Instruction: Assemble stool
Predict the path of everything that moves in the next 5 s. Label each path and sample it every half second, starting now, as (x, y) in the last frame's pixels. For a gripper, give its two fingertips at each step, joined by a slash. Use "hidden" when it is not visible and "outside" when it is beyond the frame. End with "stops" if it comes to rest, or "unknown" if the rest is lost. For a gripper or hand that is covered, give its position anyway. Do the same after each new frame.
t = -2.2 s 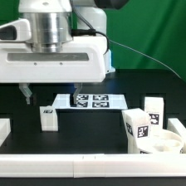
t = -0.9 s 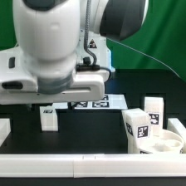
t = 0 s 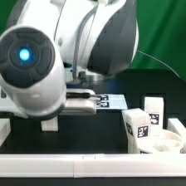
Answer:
white stool leg: (49, 118) (49, 118) (49, 118) (52, 110) (57, 88) (72, 69) (95, 58) (128, 61) (152, 69) (163, 83) (174, 97)
gripper: (33, 112)/(63, 112) (34, 115)/(63, 116) (41, 115)/(56, 116) (41, 114)/(55, 115) (48, 83)/(64, 84) (55, 74)/(72, 74) (70, 53)/(89, 54) (131, 43)/(153, 44) (150, 57)/(170, 58) (159, 70)/(177, 72) (166, 84)/(184, 86)

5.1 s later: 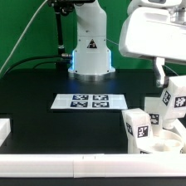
white stool leg: (176, 100) (176, 106) (176, 115) (179, 119) (179, 122) (179, 125) (179, 127) stops
gripper: (167, 87)/(184, 89) (170, 91)/outside (168, 101)/(184, 104) (173, 104)/outside (175, 109)/outside (176, 114)/outside (174, 114)/outside (167, 113)/outside (167, 106)/outside (169, 78)/outside (168, 74)/outside

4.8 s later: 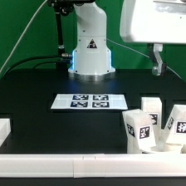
white stool leg: (139, 130) (139, 130) (139, 130) (139, 130) (139, 130) (139, 130) (139, 130) (139, 130) (139, 130) (138, 129) (134, 127)
white stool leg: (152, 118) (152, 118) (152, 118) (152, 118) (152, 118) (152, 118) (152, 118) (152, 118) (152, 118) (155, 118) (157, 118)
gripper: (165, 74)/outside (167, 77)/outside (167, 94)/outside (165, 96)/outside (174, 108)/outside (182, 107)/outside outside outside outside/(178, 112) (181, 125)/(177, 117) (177, 124)/(179, 119)

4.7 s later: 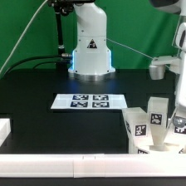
white stool leg: (179, 128) (173, 129) (174, 131) (174, 132) (170, 133) (167, 132) (169, 131) (170, 130) (169, 128) (165, 129) (165, 129)
white stool leg: (138, 128) (132, 127) (135, 125) (136, 126) (137, 123) (136, 123) (136, 124) (136, 124) (136, 122) (134, 127) (134, 127)
white stool leg: (157, 118) (157, 118) (163, 119) (165, 119) (168, 116) (167, 117) (166, 118) (165, 118) (164, 117) (159, 119) (159, 119)
round white stool seat: (157, 146) (152, 146) (156, 145) (157, 146) (157, 144) (157, 144) (157, 145) (156, 144) (155, 143) (154, 146) (154, 146)
gripper: (179, 124)/(178, 118) (169, 127)/(176, 122) (168, 127)/(183, 126) (166, 126)/(184, 127) (161, 129)/(182, 133) (161, 127)/(178, 131) (163, 126)/(175, 131) (176, 126)/(174, 131) (180, 125)/(173, 129) (182, 118)/(180, 124) (176, 103)/outside

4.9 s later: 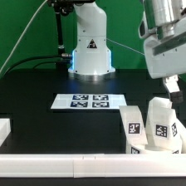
white stool leg: (165, 129) (165, 129) (165, 129) (165, 129) (165, 129) (166, 130) (168, 131) (170, 131) (172, 132) (174, 133) (174, 133)
gripper: (178, 102)/outside (170, 104)/outside (167, 112)/outside (164, 114)/outside (160, 116)/outside (154, 141)/(181, 133) (159, 138)/(175, 135) (157, 136)/(176, 137) (161, 135)/(178, 141) (170, 135)/(178, 143) (172, 135)/(174, 143)

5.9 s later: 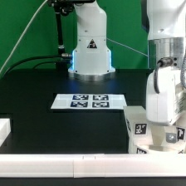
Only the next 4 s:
gripper: (179, 135)/(174, 140) (180, 130)/(176, 139) outside (174, 108)/outside (163, 109)/outside (167, 106)/outside (162, 110)/outside (161, 119)/outside (184, 115)/outside

